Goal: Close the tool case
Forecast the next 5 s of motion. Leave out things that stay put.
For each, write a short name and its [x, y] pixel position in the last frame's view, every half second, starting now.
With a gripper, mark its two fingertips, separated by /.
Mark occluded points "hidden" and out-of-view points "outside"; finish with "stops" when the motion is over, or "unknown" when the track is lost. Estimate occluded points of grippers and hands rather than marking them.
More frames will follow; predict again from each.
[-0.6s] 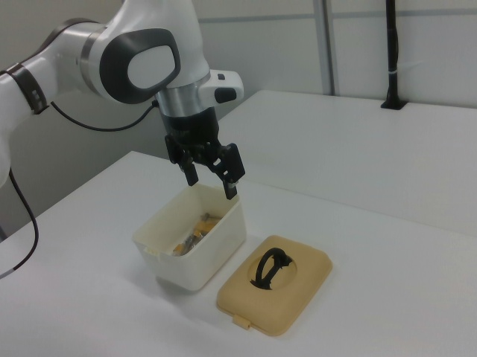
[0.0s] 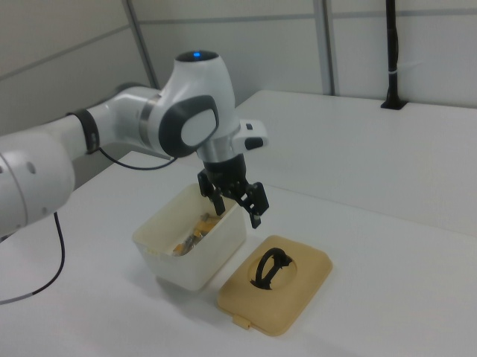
tan lid with black handle: [274, 285] [274, 285] [274, 285] [274, 285] [276, 280] [271, 268] [258, 244] [240, 224] [210, 216] [187, 213] [184, 215]
gripper: [256, 225]/[223, 214] [272, 250]/[240, 239] [279, 263]/[249, 253] [274, 266]/[258, 261] [268, 265]/[264, 264] [266, 246]/[262, 245] [253, 222]/[249, 221] [229, 202]/[225, 201] [196, 195]/[193, 194] [175, 193]/[172, 192] [171, 200]/[168, 199]

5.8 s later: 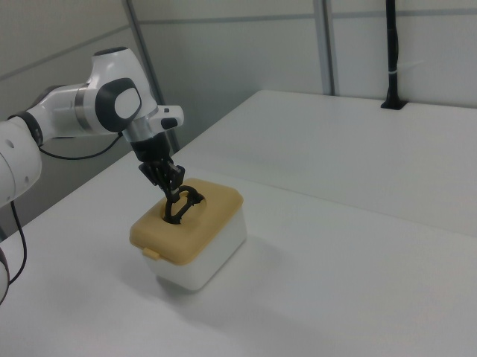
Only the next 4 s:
gripper: [177, 201]/[174, 200] [179, 199]/[176, 198] [185, 202]/[173, 198] [186, 199]/[162, 193] [180, 195]/[156, 190] [197, 193]/[169, 188] [235, 210]/[202, 202] [238, 212]/[205, 205] [230, 208]/[197, 200]

